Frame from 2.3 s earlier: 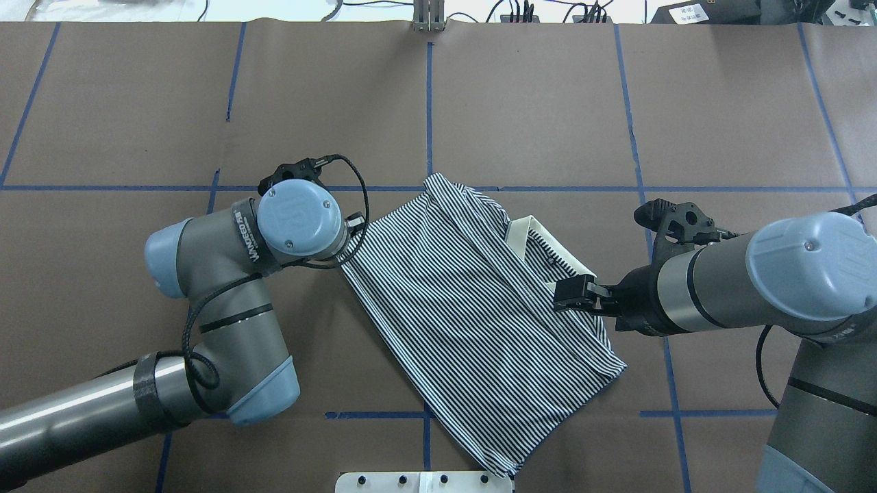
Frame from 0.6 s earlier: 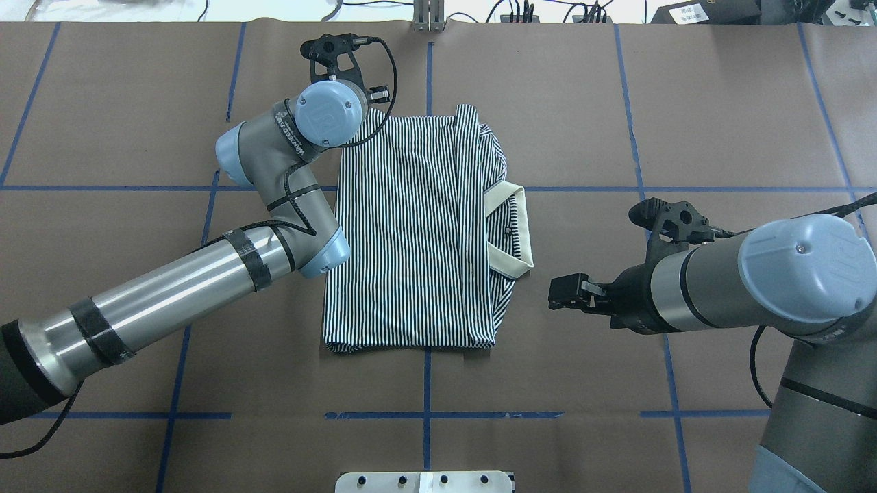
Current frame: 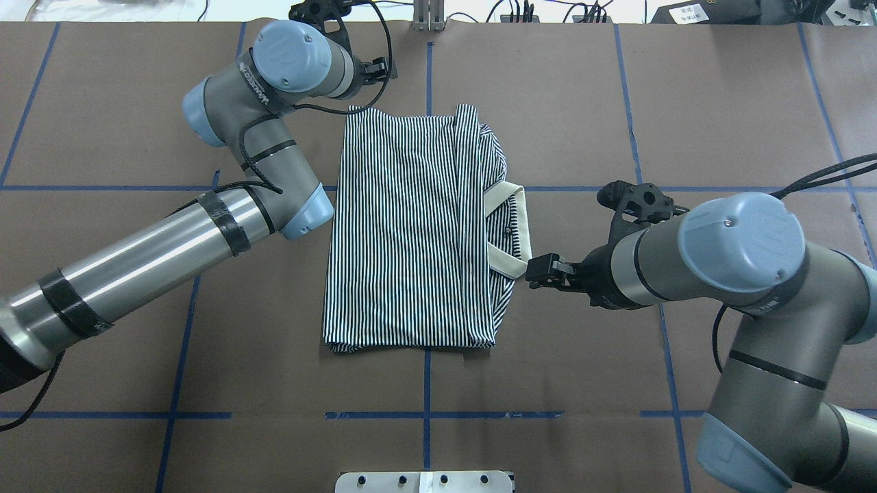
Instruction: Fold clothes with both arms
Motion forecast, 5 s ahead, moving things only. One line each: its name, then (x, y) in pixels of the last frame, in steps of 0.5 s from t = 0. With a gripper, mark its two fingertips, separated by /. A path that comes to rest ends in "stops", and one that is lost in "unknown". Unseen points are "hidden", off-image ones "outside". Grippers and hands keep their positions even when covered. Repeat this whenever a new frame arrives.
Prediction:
robot's left gripper: (330, 94)/(376, 84) (290, 120)/(341, 115) (281, 125)/(334, 121) (278, 128)/(330, 123) (279, 128)/(331, 123) (280, 127)/(332, 123) (284, 126)/(336, 122) stops
robot's right gripper: (527, 282)/(583, 294) (486, 275)/(540, 277) (451, 294)/(504, 291) (454, 317)/(505, 311) (467, 325)/(517, 317) (473, 328)/(523, 319) (487, 329)/(537, 318) (529, 322)/(580, 308) (494, 296)/(546, 282) (465, 294)/(514, 279) (479, 303)/(527, 287)

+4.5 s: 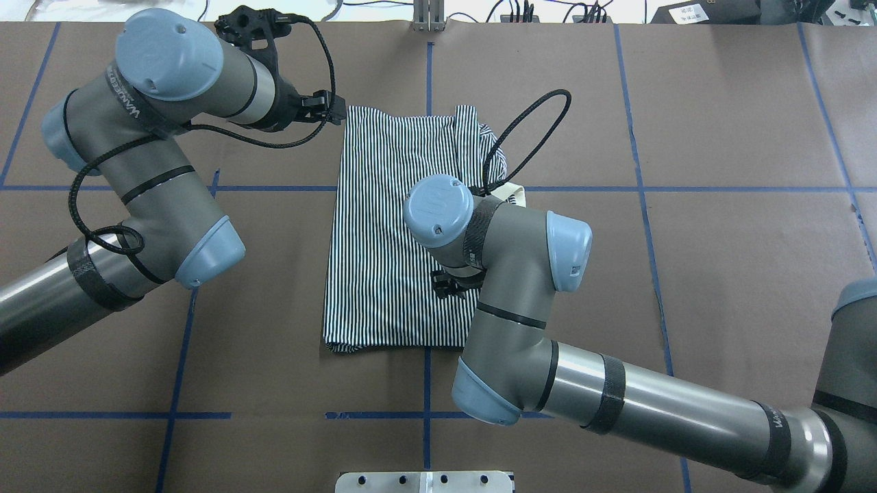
robot's right gripper: (466, 295)/(514, 280) (479, 303)/(527, 287) (489, 302)/(536, 285) (538, 295)/(586, 277) (523, 255)/(574, 237) (473, 232)/(521, 215) (479, 242)/(524, 225) (496, 236)/(541, 218) (553, 204)/(598, 184) (517, 170)/(563, 150) (467, 161)/(512, 144)

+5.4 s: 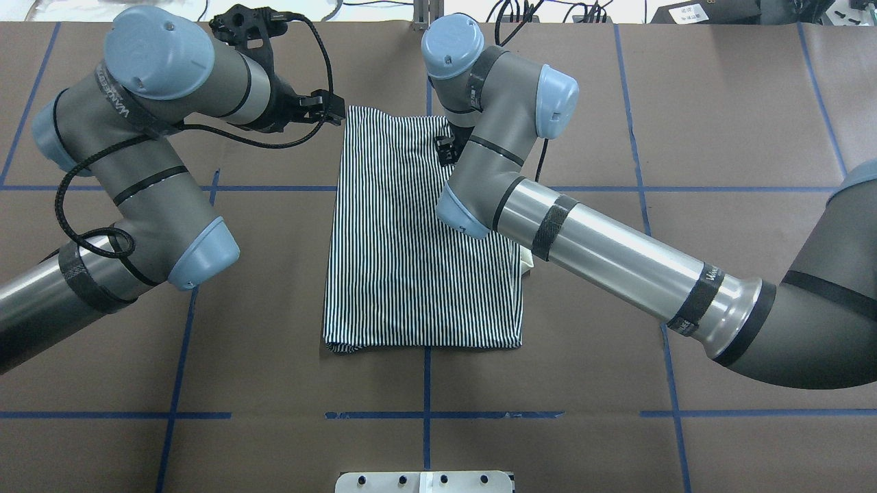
robot's left gripper: (285, 126)/(337, 120) (286, 127)/(339, 121) (289, 130)/(342, 124) (290, 128)/(343, 121) (277, 174)/(327, 158) (294, 277)/(341, 252) (314, 339)/(360, 311) (312, 344)/(357, 317) (320, 342)/(353, 321) (338, 331)/(339, 331) (337, 324)/(338, 323)
robot's right gripper: (462, 167)/(506, 151) (469, 170)/(512, 153) (507, 144)/(549, 125) (528, 108)/(572, 90) (505, 118)/(554, 111) (524, 144)/(576, 143) (524, 149)/(576, 149) (522, 151)/(574, 151) (523, 151)/(575, 152) (524, 153)/(576, 153) (515, 167)/(567, 170)

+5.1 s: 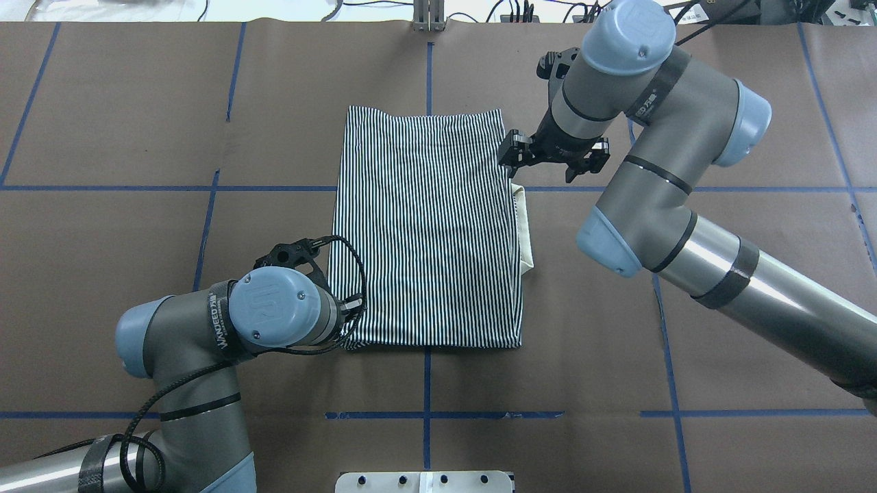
robot's right gripper: (511, 177)/(563, 182) (477, 254)/(526, 278) (456, 294)/(494, 333) (451, 302)/(483, 343) (458, 309)/(490, 349) (459, 311)/(490, 351) (460, 313)/(491, 352) (462, 317)/(488, 349) (461, 318)/(484, 348) (465, 323)/(481, 343) (470, 330)/(472, 333)

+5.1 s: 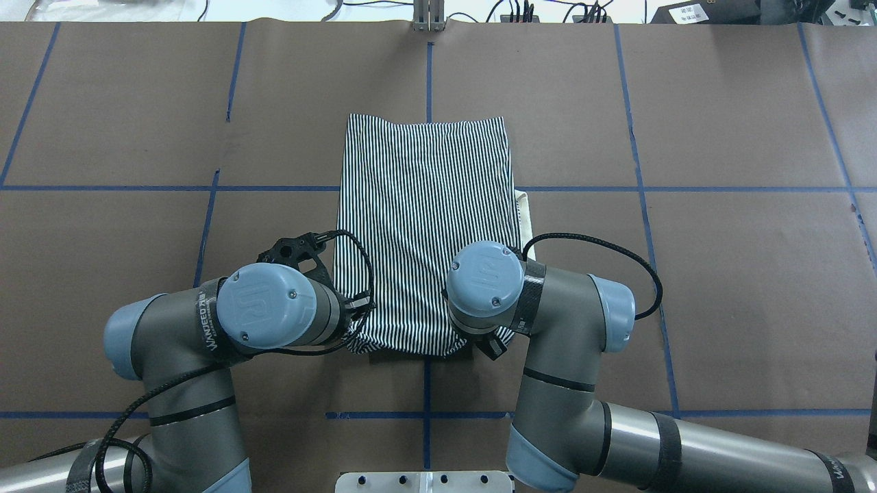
striped shirt with white collar: (429, 238) (428, 247) (425, 282) (422, 276) (424, 254) (426, 237) (426, 223) stops
robot's left gripper: (346, 321)/(348, 320) (349, 331)/(350, 331) (355, 393)/(356, 392) (351, 374)/(353, 373) (348, 307)/(349, 307) (336, 243)/(338, 242) (292, 159)/(316, 146) (286, 154)/(331, 131) (302, 166)/(344, 150) (327, 186)/(367, 173) (359, 224)/(405, 208)
robot's right gripper: (469, 329)/(472, 333) (473, 332)/(476, 335) (468, 362)/(472, 366) (469, 343)/(473, 346) (479, 309)/(482, 312) (460, 223)/(464, 226) (453, 118)/(477, 138) (463, 81)/(502, 110) (511, 45)/(552, 73) (525, 41)/(566, 68) (534, 37)/(576, 63)

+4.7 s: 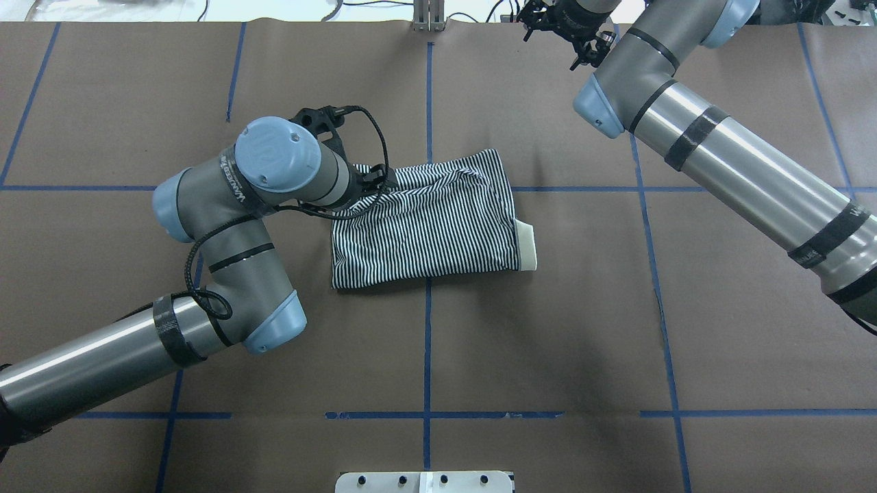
robot's left gripper: (339, 203)/(383, 188) (366, 227)/(412, 210) (368, 212)/(412, 196) (360, 154)/(403, 138) (318, 96)/(362, 84) (187, 32)/(233, 27) outside outside outside outside outside
robot's right gripper: (528, 40)/(570, 66) (536, 35)/(579, 61) (541, 35)/(584, 61) (545, 34)/(588, 59) (566, 28)/(610, 54) (682, 29)/(731, 44) (864, 65)/outside outside outside outside outside

